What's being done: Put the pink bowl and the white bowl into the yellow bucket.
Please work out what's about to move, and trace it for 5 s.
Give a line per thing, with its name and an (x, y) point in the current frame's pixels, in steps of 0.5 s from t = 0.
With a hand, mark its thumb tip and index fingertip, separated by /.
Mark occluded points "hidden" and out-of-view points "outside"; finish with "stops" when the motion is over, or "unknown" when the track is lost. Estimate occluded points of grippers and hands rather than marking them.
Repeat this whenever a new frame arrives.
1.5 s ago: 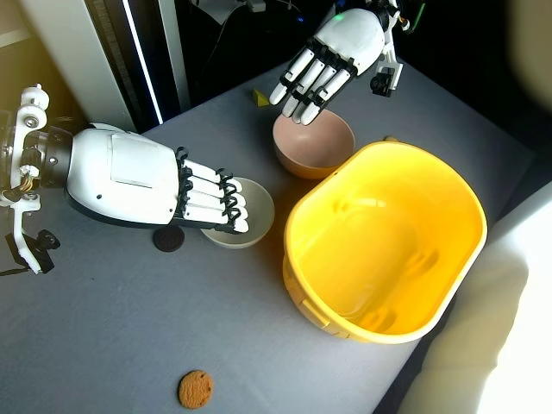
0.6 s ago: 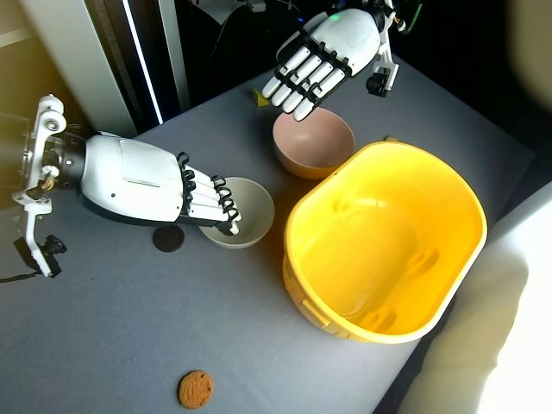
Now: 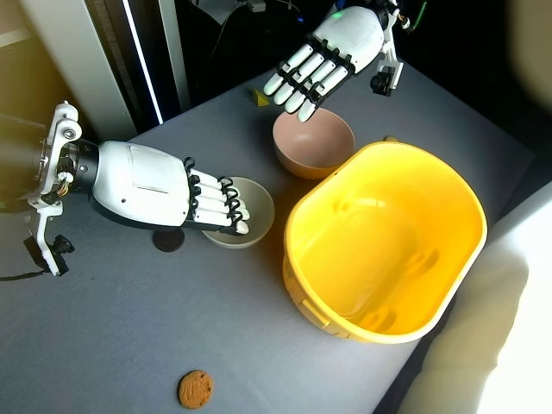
white bowl: (237, 213) (237, 213) (237, 213) (237, 213) (237, 213) (237, 213) (237, 213) (236, 214) (227, 218) (219, 222) (225, 216)
pink bowl: (314, 142) (314, 142) (314, 142) (314, 142) (314, 142) (314, 142) (314, 142) (315, 141) (320, 132) stops
left robot hand: (193, 189)/(239, 193) (190, 197)/(238, 199) (187, 206)/(237, 205) (187, 211)/(239, 207) (187, 216)/(245, 205) (186, 221)/(248, 204) (184, 226)/(250, 202) (184, 229)/(246, 202) (189, 227)/(221, 209) (187, 225)/(207, 214) (190, 220)/(212, 210)
right robot hand: (295, 66)/(267, 92) (300, 70)/(272, 96) (304, 75)/(276, 99) (313, 86)/(283, 110) (327, 104)/(295, 128) (334, 111)/(301, 136) (336, 113)/(301, 138) (337, 114)/(304, 138) (336, 113)/(313, 128) (336, 112)/(317, 123) (336, 110)/(317, 121)

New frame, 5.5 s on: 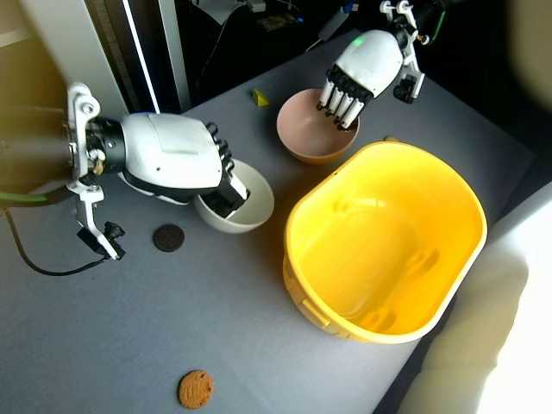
white bowl: (234, 196) (240, 177) (262, 175) (285, 172) (299, 173) (323, 180) (339, 193) (352, 201) (371, 223) (375, 250) (370, 259)
pink bowl: (317, 126) (327, 125) (340, 120) (352, 114) (349, 97) (370, 87) (394, 90) (401, 100) (400, 120) (413, 147) (432, 169)
left robot hand: (196, 201)/(217, 188) (198, 183)/(221, 171) (219, 186)/(238, 169) (240, 189)/(255, 168) (254, 191)/(267, 171) (274, 200)/(287, 176) (285, 214)/(299, 188) (294, 221)/(310, 197) (309, 234)/(329, 217) (317, 251)/(341, 241) (317, 257)/(342, 249)
right robot hand: (338, 100)/(322, 109) (349, 92)/(332, 100) (363, 85)/(346, 91) (373, 78)/(356, 83) (375, 60)/(357, 66) (394, 51)/(376, 54) (411, 52)/(393, 56) (422, 61)/(404, 66) (429, 79)/(410, 87) (441, 103)/(423, 112) (452, 120)/(436, 130)

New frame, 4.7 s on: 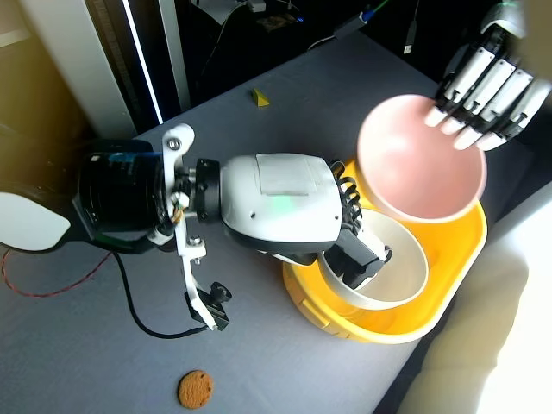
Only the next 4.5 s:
white bowl: (372, 259) (370, 259) (368, 257) (353, 263) (333, 274) stops
pink bowl: (421, 160) (440, 175) (449, 185) (427, 198) (398, 220) (395, 221) stops
left robot hand: (317, 257)/(342, 249) (316, 257)/(341, 249) (315, 255)/(340, 248) (313, 242)/(360, 228) (304, 212)/(386, 191) (289, 178)/(369, 167) (273, 149)/(348, 142) (253, 130)/(321, 116) (234, 111)/(294, 90) (223, 100)/(278, 75)
right robot hand: (448, 114)/(430, 122) (455, 125)/(439, 134) (457, 131)/(441, 142) (434, 115)/(442, 143) (388, 82)/(427, 134) (348, 53)/(369, 108) (318, 35)/(327, 93) (306, 34)/(309, 92) (294, 33)/(291, 91) (286, 33)/(280, 91)

